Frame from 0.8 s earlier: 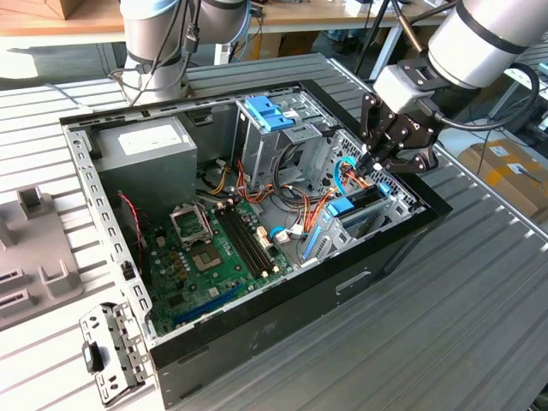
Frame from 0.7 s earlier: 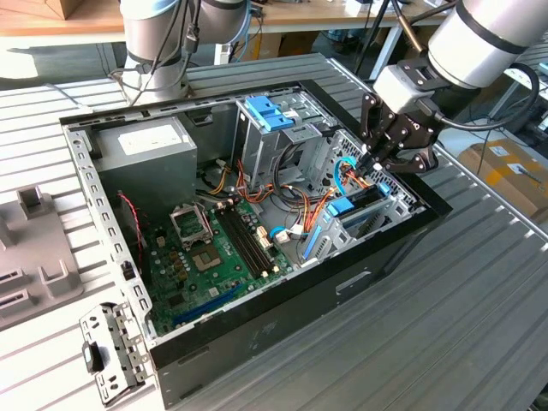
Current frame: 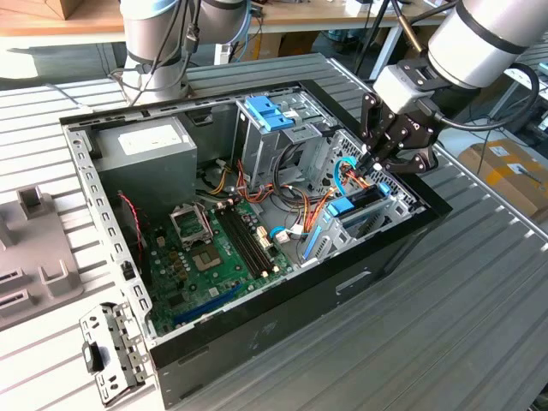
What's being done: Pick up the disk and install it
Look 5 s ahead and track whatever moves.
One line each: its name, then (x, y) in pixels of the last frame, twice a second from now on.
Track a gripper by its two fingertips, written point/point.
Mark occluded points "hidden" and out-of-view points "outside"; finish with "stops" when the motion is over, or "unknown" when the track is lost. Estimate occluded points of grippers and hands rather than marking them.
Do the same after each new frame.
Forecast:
gripper: (365, 167)/(368, 171) (366, 168)/(368, 172) (367, 172)/(370, 176) (369, 176)/(371, 180) (369, 181)/(372, 184) (369, 183)/(371, 187) (368, 186)/(370, 189) (366, 188)/(369, 192) (366, 189)/(369, 193) (364, 185)/(372, 196) (367, 176)/(376, 188)

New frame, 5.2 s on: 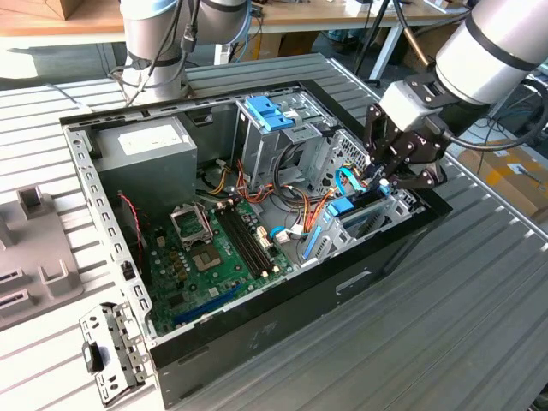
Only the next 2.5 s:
gripper: (366, 175)/(374, 186) (369, 180)/(369, 181) (368, 185)/(368, 186) (364, 191)/(364, 191) (371, 190)/(372, 191) (371, 190)/(372, 191)

